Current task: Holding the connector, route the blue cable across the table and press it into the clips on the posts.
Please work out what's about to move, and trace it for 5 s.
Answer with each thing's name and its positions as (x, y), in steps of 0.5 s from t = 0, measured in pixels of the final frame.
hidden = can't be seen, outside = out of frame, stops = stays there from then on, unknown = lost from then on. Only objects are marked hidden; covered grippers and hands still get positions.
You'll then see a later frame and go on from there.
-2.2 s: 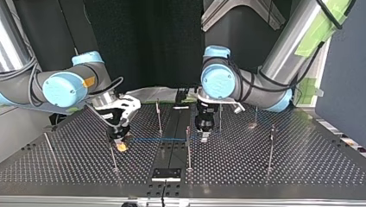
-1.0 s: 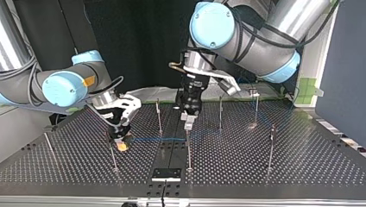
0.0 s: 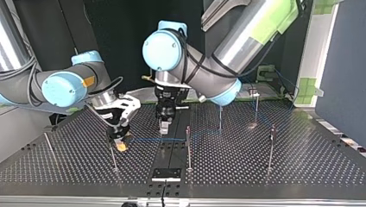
blue cable with connector: (239, 113) (239, 113) (239, 113) (239, 113) (239, 113) (238, 113) (236, 112) (231, 110) (227, 108) (222, 107) (218, 106)
robot's left gripper: (165, 128) (165, 138) (170, 154) (172, 150) (172, 149) (175, 142) (176, 139) (172, 128) (170, 116) (175, 101) (175, 90)
robot's right gripper: (126, 142) (126, 142) (126, 142) (126, 142) (126, 142) (128, 139) (129, 132) (132, 123) (132, 112) (137, 105) (138, 98)

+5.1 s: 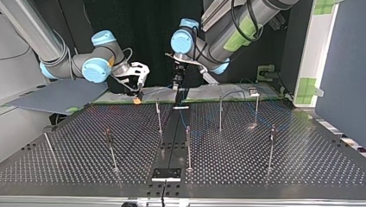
blue cable with connector: (217, 106) (217, 108) (217, 109) (217, 110) (216, 112) (213, 114) (213, 114) (210, 115) stops
robot's left gripper: (175, 89) (173, 93) (171, 104) (173, 111) (170, 115) (172, 121) (172, 117) (171, 109) (164, 99) (150, 91) (143, 88)
robot's right gripper: (139, 97) (135, 98) (134, 101) (128, 103) (124, 105) (115, 111) (114, 113) (116, 112) (117, 112) (117, 112) (114, 112)

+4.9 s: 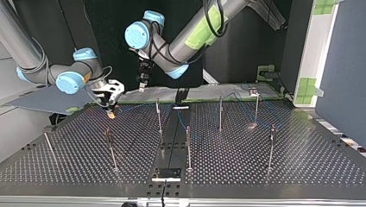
blue cable with connector: (208, 116) (208, 116) (208, 116) (208, 116) (208, 116) (208, 116) (207, 117) (207, 117) (202, 120) (197, 121) (193, 123)
robot's left gripper: (143, 88) (144, 92) (144, 96) (139, 104) (143, 110) (140, 111) (139, 111) (140, 112) (133, 117) (129, 121) (128, 123)
robot's right gripper: (115, 112) (114, 112) (116, 112) (116, 112) (117, 112) (117, 112) (118, 112) (114, 114) (106, 121) (97, 126) (88, 131)

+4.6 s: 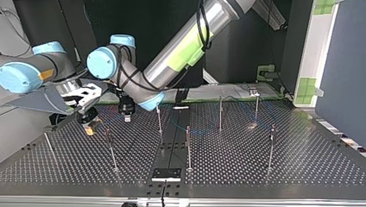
blue cable with connector: (196, 122) (192, 123) (191, 124) (189, 125) stops
robot's left gripper: (128, 121) (128, 123) (128, 126) (127, 137) (131, 142) (131, 141) (130, 136) (126, 131) (124, 129) (136, 129) (138, 126)
robot's right gripper: (95, 127) (88, 132) (85, 134) (85, 135) (83, 138) (84, 137) (85, 137) stops

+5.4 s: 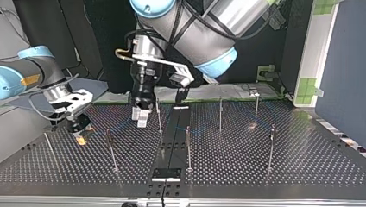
robot's left gripper: (140, 122) (141, 107) (151, 94) (157, 85) (170, 81) (186, 78) (197, 77) (207, 72) (212, 57) (214, 53) (214, 53)

